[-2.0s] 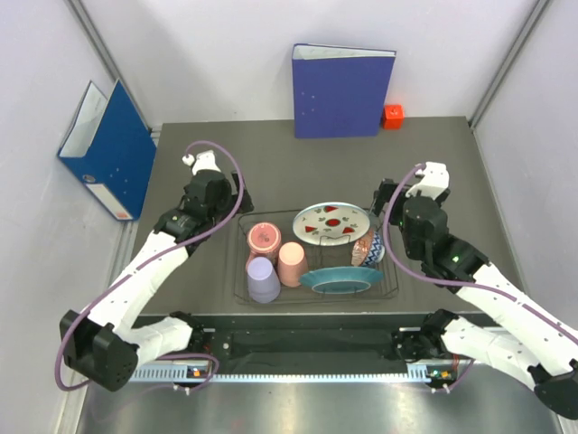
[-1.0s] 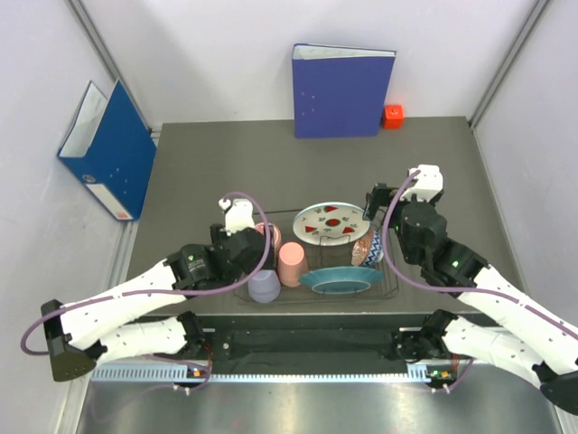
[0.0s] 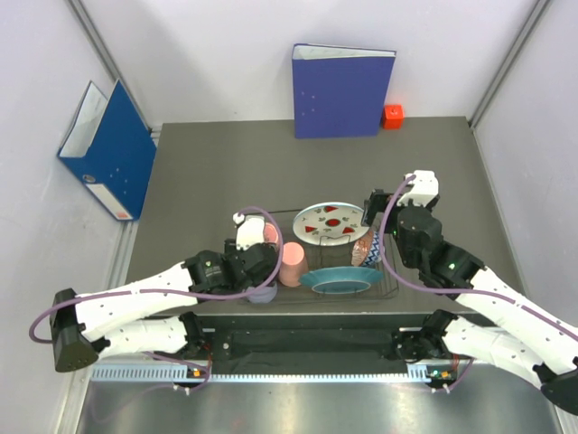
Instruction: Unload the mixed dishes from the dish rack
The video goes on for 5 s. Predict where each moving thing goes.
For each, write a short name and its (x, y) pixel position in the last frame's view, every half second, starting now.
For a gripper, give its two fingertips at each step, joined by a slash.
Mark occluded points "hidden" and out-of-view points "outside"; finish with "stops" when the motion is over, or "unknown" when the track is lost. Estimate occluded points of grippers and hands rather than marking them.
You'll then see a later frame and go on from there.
lavender plastic cup: (262, 280) (266, 247) (296, 170) (342, 159) (348, 155) (350, 154) hidden (451, 170) (450, 183) stops
robot's left gripper: (245, 267)/(270, 269) (244, 225)/(271, 227) (269, 160)/(293, 161) (327, 145)/(333, 140) (331, 140)/(333, 137) (325, 146)/(333, 140) (258, 149)/(282, 136) (250, 184)/(277, 172) (252, 192)/(279, 180) (253, 193)/(280, 182) (253, 199)/(282, 191)
robot's right gripper: (368, 200)/(403, 202) (367, 197)/(403, 198) (371, 179)/(404, 180) (372, 170)/(393, 168) (354, 162)/(368, 160) (363, 156)/(363, 156) (452, 105)/(453, 105) (440, 160)/(440, 160) (436, 175)/(440, 177) (434, 156)/(447, 164) (406, 114)/(428, 124)

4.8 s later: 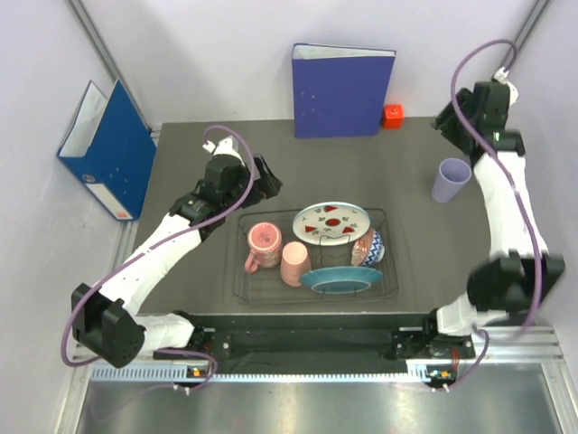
salmon plastic cup: (295, 264) (295, 264) (295, 264) (295, 264) (296, 264) (297, 235) (301, 186) (339, 162) (357, 158) (388, 144) (453, 127)
robot's left gripper: (253, 195)/(280, 184) (268, 219)/(300, 223) (280, 236)/(310, 243) (279, 249)/(308, 256) (283, 253)/(306, 258) (282, 224)/(307, 230) (268, 178)/(294, 184) (316, 148)/(327, 151) (337, 150)/(340, 154) (306, 147)/(321, 140) (274, 176)/(295, 160)
robot's right gripper: (433, 123)/(449, 135) (360, 167)/(383, 166) (364, 189)/(387, 187) (365, 192)/(387, 191) (365, 194)/(387, 192) (366, 193)/(388, 191) (374, 183)/(395, 183) (369, 185)/(386, 179) (357, 177)/(366, 172) (381, 159)/(382, 158) (445, 131)/(446, 131)

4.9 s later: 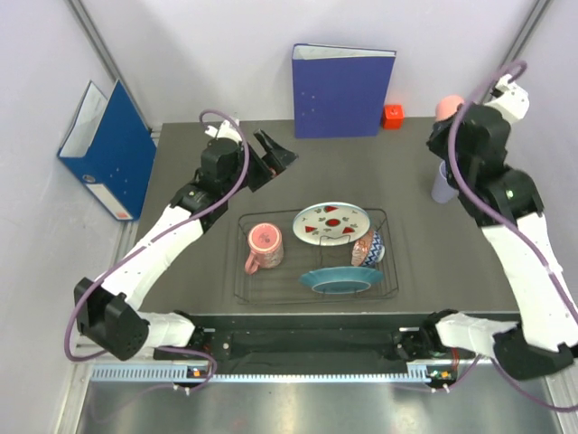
salmon plastic cup: (452, 118) (456, 202) (457, 206) (454, 208) stops
robot's left gripper: (276, 171)/(297, 156) (263, 198)/(286, 182) (264, 206)/(287, 189) (266, 212)/(290, 196) (267, 214)/(291, 199) (262, 209)/(288, 196) (245, 214)/(278, 212) (247, 230)/(280, 234) (237, 234)/(270, 239) (241, 241)/(264, 250) (245, 252)/(267, 262)
robot's right gripper: (441, 126)/(442, 126) (442, 197)/(443, 198) (445, 200)/(445, 201) (438, 205)/(442, 209) (437, 188)/(446, 196) (426, 144)/(438, 154) (354, 190)/(369, 190) (346, 196)/(361, 194) (347, 201)/(363, 198) (346, 203)/(361, 200) (349, 205)/(364, 203)

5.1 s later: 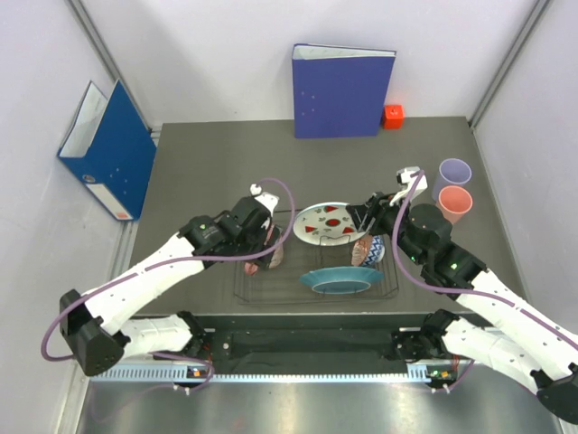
pink patterned mug: (265, 247) (265, 247) (265, 246) (268, 245) (268, 245) (263, 245) (264, 223) (270, 200) (300, 176) (313, 171) (315, 173)
robot's left gripper: (244, 247)/(269, 258) (244, 231)/(275, 244) (253, 230)/(283, 242) (256, 228)/(286, 240) (258, 229)/(287, 240) (253, 226)/(282, 239) (252, 204)/(284, 215) (244, 182)/(280, 190) (269, 157)/(297, 157) (284, 149)/(306, 149) (288, 150)/(308, 150)
robot's right gripper: (349, 205)/(364, 203) (349, 207)/(364, 205) (349, 206)/(365, 204) (348, 207)/(364, 205) (348, 207)/(364, 205) (349, 199)/(366, 196) (353, 193)/(371, 191) (360, 186)/(379, 184) (360, 177)/(376, 174) (366, 176)/(375, 172) (351, 186)/(350, 181)

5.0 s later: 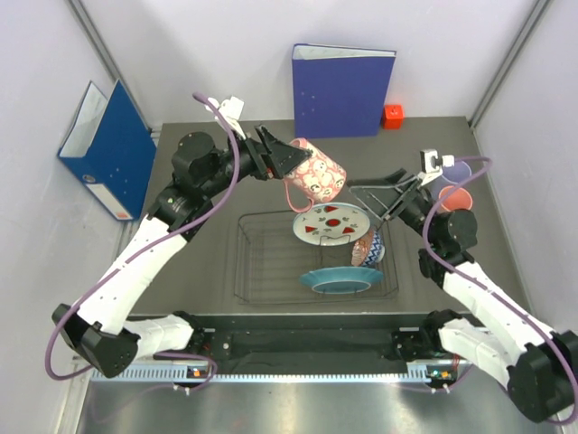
pink patterned mug: (315, 174) (318, 175) (327, 173) (381, 136) (452, 161) (441, 221) (443, 242) stops
robot's left gripper: (288, 150)/(308, 150) (291, 154)/(310, 154) (299, 154)/(314, 153) (281, 151)/(304, 147) (267, 170)/(291, 157) (262, 189)/(285, 176) (260, 200)/(284, 187) (260, 205)/(284, 192) (262, 210)/(287, 197) (261, 206)/(287, 195) (270, 193)/(297, 196)
robot's right gripper: (351, 185)/(349, 180) (322, 181)/(320, 180) (330, 178)/(330, 177) (366, 143)/(368, 143) (459, 136)/(462, 137) (427, 220)/(429, 221) (432, 235)/(433, 236) (430, 237)/(431, 238) (424, 230)/(437, 238) (430, 178)/(448, 190) (366, 164)/(384, 166)

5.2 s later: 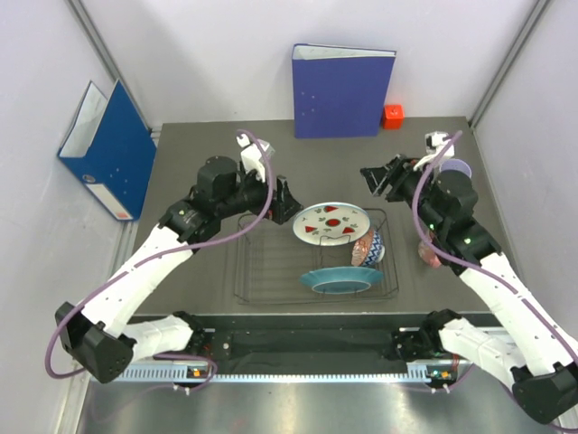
white watermelon-pattern plate: (331, 223) (331, 223) (331, 223) (332, 222) (334, 222) (329, 222) (325, 214) (325, 196) (315, 166) (287, 115) (292, 124)
robot's left gripper: (277, 193)/(302, 205) (294, 196)/(310, 221) (306, 187)/(314, 213) (317, 205)/(319, 216) (323, 211)/(324, 214) (317, 212)/(318, 215) (313, 207)/(314, 210) (312, 188)/(314, 191) (299, 159)/(301, 162) (265, 117)/(267, 116) (263, 128)/(264, 126)
robot's right gripper: (363, 168)/(380, 169) (372, 172)/(388, 169) (370, 181)/(385, 178) (363, 186)/(378, 184) (359, 190)/(374, 189) (358, 190)/(372, 189) (359, 190)/(372, 188) (361, 188)/(374, 186) (374, 178)/(388, 176) (362, 179)/(382, 178) (345, 161)/(363, 161)

